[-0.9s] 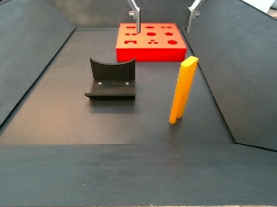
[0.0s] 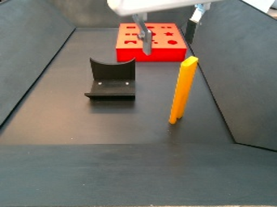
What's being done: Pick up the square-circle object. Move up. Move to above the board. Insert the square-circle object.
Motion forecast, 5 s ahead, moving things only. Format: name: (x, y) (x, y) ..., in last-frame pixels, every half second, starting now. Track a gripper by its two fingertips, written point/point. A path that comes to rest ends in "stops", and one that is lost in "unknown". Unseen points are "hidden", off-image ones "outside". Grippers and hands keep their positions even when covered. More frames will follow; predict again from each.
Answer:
yellow two-pronged square-circle peg: (183, 90) (183, 90) (183, 90) (183, 90) (183, 90) (185, 89) (187, 89) (190, 76) (193, 54) (192, 34) (186, 17)
gripper: (150, 51)/(186, 42) (156, 66)/(183, 50) (165, 82)/(188, 63) (171, 89)/(192, 68) (174, 92)/(195, 71) (184, 83)/(193, 74) (185, 82)/(194, 73) (188, 71)/(197, 62) (193, 48)/(203, 40) (202, 8)/(215, 2) outside

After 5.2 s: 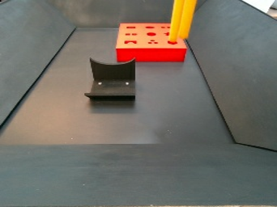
yellow two-pronged square-circle peg: (184, 10) (174, 6) (165, 2) hidden hidden (164, 0) (168, 2) (171, 4) (171, 6) (171, 6) (170, 8)

